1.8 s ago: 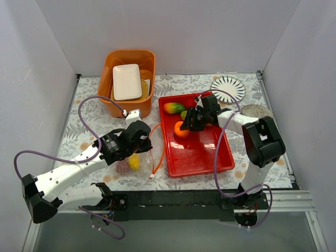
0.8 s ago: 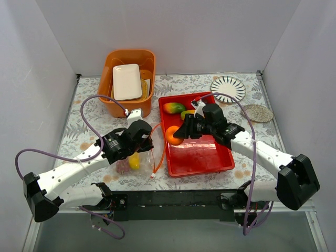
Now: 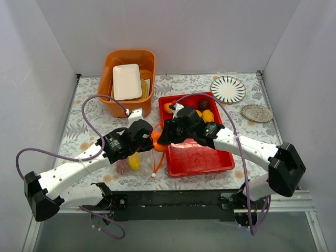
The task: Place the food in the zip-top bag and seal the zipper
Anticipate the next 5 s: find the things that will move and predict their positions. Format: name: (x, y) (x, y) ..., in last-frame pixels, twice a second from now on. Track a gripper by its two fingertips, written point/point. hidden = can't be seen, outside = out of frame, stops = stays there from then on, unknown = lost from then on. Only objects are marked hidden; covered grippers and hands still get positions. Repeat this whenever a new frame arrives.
orange: (160, 142) (154, 151) (139, 158) stops
golden yellow mango: (208, 118) (208, 118) hidden (208, 118) (209, 119) (209, 122) (204, 133) (201, 137) (198, 135) (188, 135) (181, 139)
robot's right gripper: (159, 141)/(166, 140) (155, 139)/(167, 136) (174, 122)/(191, 120) (196, 118)/(212, 117) (205, 116)/(215, 115) (204, 120)/(213, 119) (195, 135)/(206, 133) (195, 138)/(206, 136) (192, 136)/(203, 135) (183, 137)/(193, 136) (176, 141)/(185, 139)

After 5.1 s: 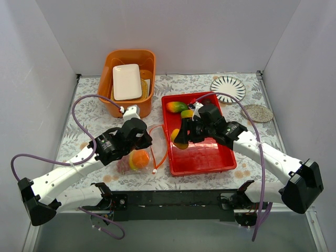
golden yellow mango: (180, 139) (166, 143) (158, 149) (154, 150) (153, 148) (154, 149) stops
yellow-green papaya: (191, 115) (191, 115) (191, 115) hidden (191, 115) (191, 115) (190, 117) (197, 125) (193, 130) (195, 127) (195, 127)
robot's left gripper: (150, 138)/(151, 138) (150, 139)/(151, 138) (151, 138)/(152, 138) (149, 138)/(150, 138) (140, 134)/(141, 134) (145, 139)/(146, 139) stops
robot's right gripper: (175, 141)/(185, 139) (164, 144)/(174, 142) (151, 143)/(162, 140) (155, 132)/(170, 128) (186, 119)/(202, 120) (191, 112)/(206, 117) (186, 114)/(198, 120) (191, 124)/(202, 127) (190, 136)/(203, 135) (187, 128)/(201, 127) (189, 128)/(198, 127)

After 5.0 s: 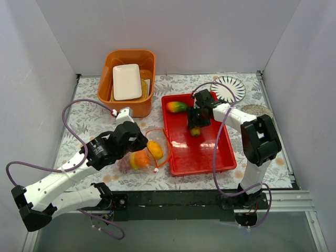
orange: (142, 159) (142, 159) (142, 159) (142, 159) (142, 159) (142, 158) (140, 157) (138, 155) (140, 148) (134, 152) (141, 157)
golden yellow mango: (155, 150) (155, 150) (156, 150) (156, 150) (154, 151) (152, 151) (150, 149) (149, 148) (147, 138) (145, 145) (151, 150)
yellow-green papaya: (195, 127) (194, 129) (195, 132) (183, 141) (167, 152) (157, 148) (144, 155) (138, 155) (132, 151) (123, 153) (129, 155)
clear zip-top bag with orange zipper: (144, 151) (144, 151) (144, 151) (144, 151) (144, 151) (144, 151) (142, 151) (140, 150) (140, 142) (136, 146) (142, 151)
bright yellow lemon: (135, 160) (135, 160) (135, 160) (135, 160) (135, 160) (134, 160) (133, 160) (132, 160) (134, 145) (129, 150) (134, 161)
purple grapes: (125, 164) (125, 164) (125, 164) (125, 164) (125, 164) (124, 164) (124, 163) (124, 162) (128, 155) (124, 162) (123, 164)
robot's left gripper: (146, 139)/(147, 139) (148, 139)/(149, 139) (150, 139)/(151, 139) (151, 139)/(152, 139) (152, 139)/(153, 138) (152, 138)/(153, 138) (147, 137)/(148, 136) (133, 134)/(133, 133) (125, 133)/(126, 133) (124, 130)/(125, 130) (143, 138)/(144, 137)
robot's right gripper: (189, 128)/(198, 127) (189, 130)/(198, 130) (190, 134)/(198, 133) (177, 144)/(185, 142) (161, 154)/(169, 152) (151, 150)/(158, 149) (142, 154)/(152, 153) (157, 140)/(170, 136) (172, 139)/(188, 136) (178, 124)/(195, 124) (186, 104)/(199, 104)

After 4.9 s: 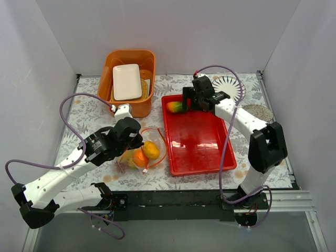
red apple: hidden (194, 105) (195, 105) (198, 112) (196, 131) (196, 139) (196, 141) (196, 141) (196, 139) (185, 141) (171, 143)
robot's left gripper: (141, 138)/(142, 137) (148, 138)/(149, 138) (149, 138)/(150, 138) (149, 139)/(150, 138) stops
robot's right gripper: (183, 107)/(199, 107) (189, 106)/(202, 105) (190, 106)/(200, 106) (194, 114)/(200, 114) (194, 134)/(201, 133) (195, 145)/(203, 143) (192, 145)/(204, 142) (192, 143)/(203, 141) (193, 141)/(201, 139) (187, 136)/(195, 135) (166, 149)/(173, 147)

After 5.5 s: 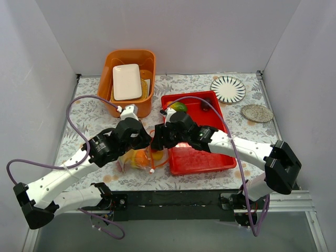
red apple: (157, 144) (140, 155) (136, 157) stops
dark purple fruit: (206, 103) (206, 103) hidden (206, 104) (206, 104) (205, 104) (204, 104) (204, 112) (203, 125) (202, 139) (200, 144)
robot's right gripper: (150, 147)/(158, 144) (145, 146)/(154, 142) (166, 126)/(181, 123) (191, 111)/(207, 111) (194, 103)/(208, 103) (198, 103)/(211, 102) (199, 105)/(210, 104) (199, 110)/(209, 109) (197, 126)/(207, 124) (197, 138)/(207, 137) (193, 147)/(205, 145)

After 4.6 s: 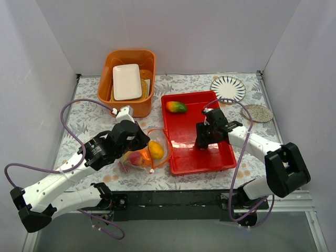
dark purple fruit: (202, 143) (200, 144) (198, 145) (198, 144) (191, 140) (172, 147) hidden hidden hidden hidden hidden
robot's right gripper: (197, 143)/(207, 142) (192, 147)/(205, 145) (192, 146)/(208, 143) (194, 144)/(204, 143) (188, 141)/(197, 140) (169, 148)/(177, 145) (149, 143)/(161, 138) (178, 114)/(194, 113) (178, 110)/(193, 106) (171, 103)/(182, 96) (174, 118)/(182, 113)

